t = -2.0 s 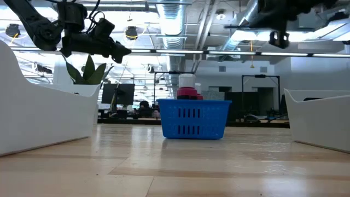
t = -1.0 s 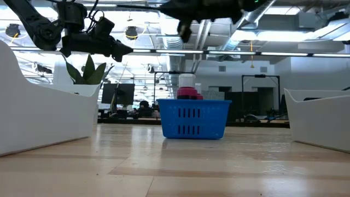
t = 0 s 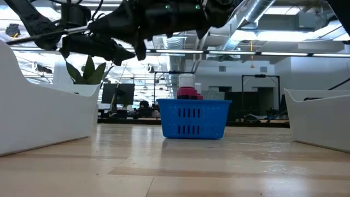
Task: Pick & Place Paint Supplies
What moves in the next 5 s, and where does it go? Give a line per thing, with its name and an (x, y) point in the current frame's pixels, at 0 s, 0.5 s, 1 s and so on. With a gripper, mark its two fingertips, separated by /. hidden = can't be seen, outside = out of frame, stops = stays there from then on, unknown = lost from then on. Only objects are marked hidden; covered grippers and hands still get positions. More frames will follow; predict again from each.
black-handled paintbrush: (51, 34) (40, 31) (40, 49) (40, 49) hidden hidden hidden hidden hidden hidden hidden
robot's right gripper: (91, 23)/(91, 23) (84, 24)/(84, 24) (79, 38)/(79, 38) (79, 39)/(79, 39) (79, 36)/(80, 42) (79, 36)/(80, 42) (83, 47)/(84, 47) (137, 23)/(137, 23) (219, 14)/(219, 14) (239, 53)/(239, 53) (250, 70)/(250, 70)

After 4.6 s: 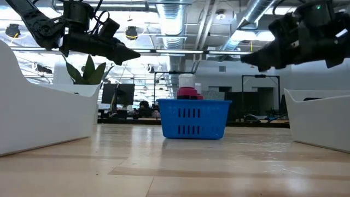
robot's left gripper: (138, 54)/(140, 55) (138, 54)/(140, 55) (138, 54)/(139, 55) (138, 54)/(139, 55) (138, 54)/(139, 55) (138, 54)/(140, 55) (144, 46)/(145, 46) (132, 32)/(132, 32) (104, 33)/(104, 33) (91, 46)/(91, 46) (85, 54)/(85, 54)
robot's right gripper: (240, 58)/(240, 58) (252, 68)/(252, 68) (269, 51)/(269, 51) (271, 51)/(271, 51) (277, 48)/(277, 48) (271, 56)/(271, 56) stops

